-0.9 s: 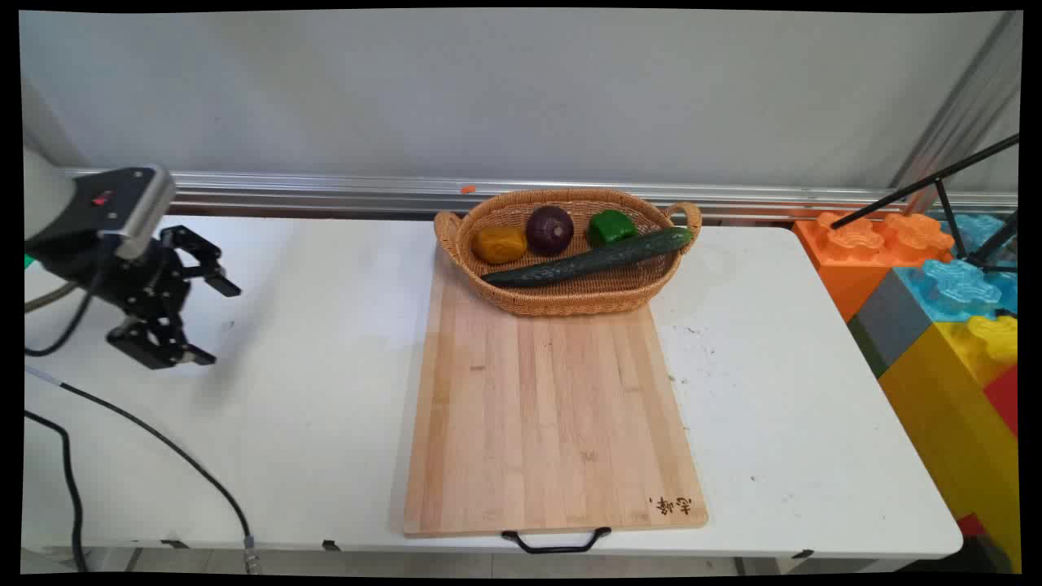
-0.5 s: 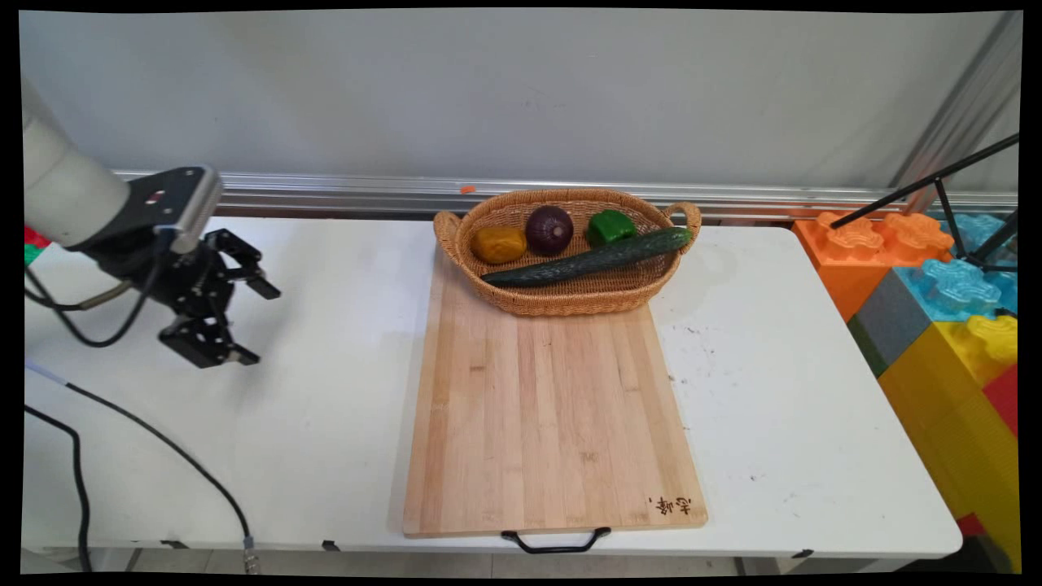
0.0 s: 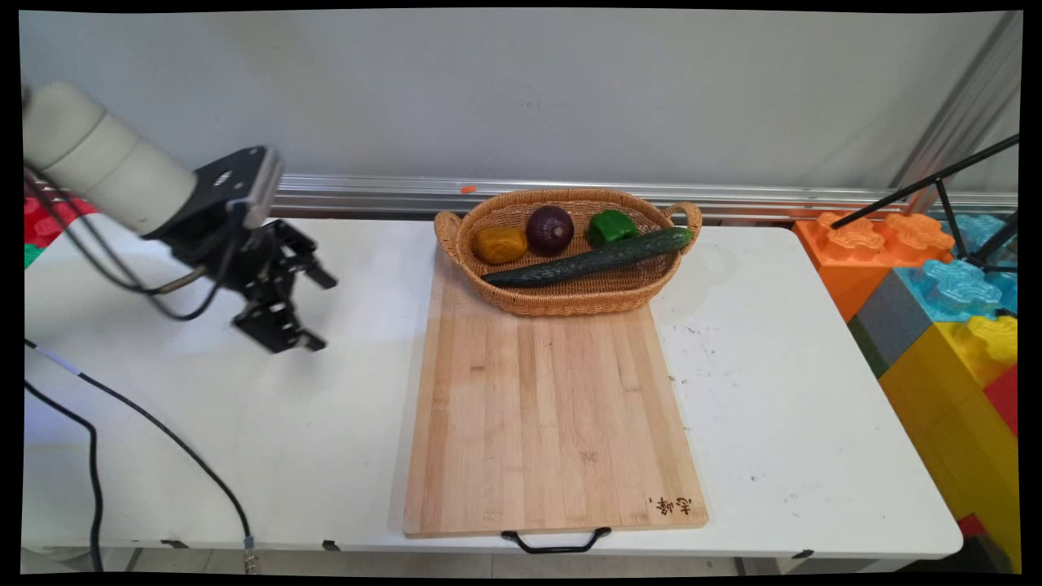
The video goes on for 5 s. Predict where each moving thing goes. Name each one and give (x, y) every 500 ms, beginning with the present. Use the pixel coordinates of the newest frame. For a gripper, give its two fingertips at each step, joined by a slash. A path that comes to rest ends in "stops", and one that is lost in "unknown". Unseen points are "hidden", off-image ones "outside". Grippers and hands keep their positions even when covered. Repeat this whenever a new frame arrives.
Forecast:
green cucumber: (593, 260) (593, 260) (593, 260) (593, 260) (593, 260) (593, 260) (593, 260) (593, 265) (615, 233) (613, 298) (611, 364)
robot gripper: (322, 345)/(334, 283) (417, 285)/(411, 230) (486, 234)/(468, 187) (553, 209)/(531, 161) (587, 237)/(567, 191) (604, 262)/(588, 219) (601, 275)/(591, 243) (596, 276)/(588, 250) (620, 246)/(611, 218) (619, 312)/(611, 284) (617, 378)/(612, 349)

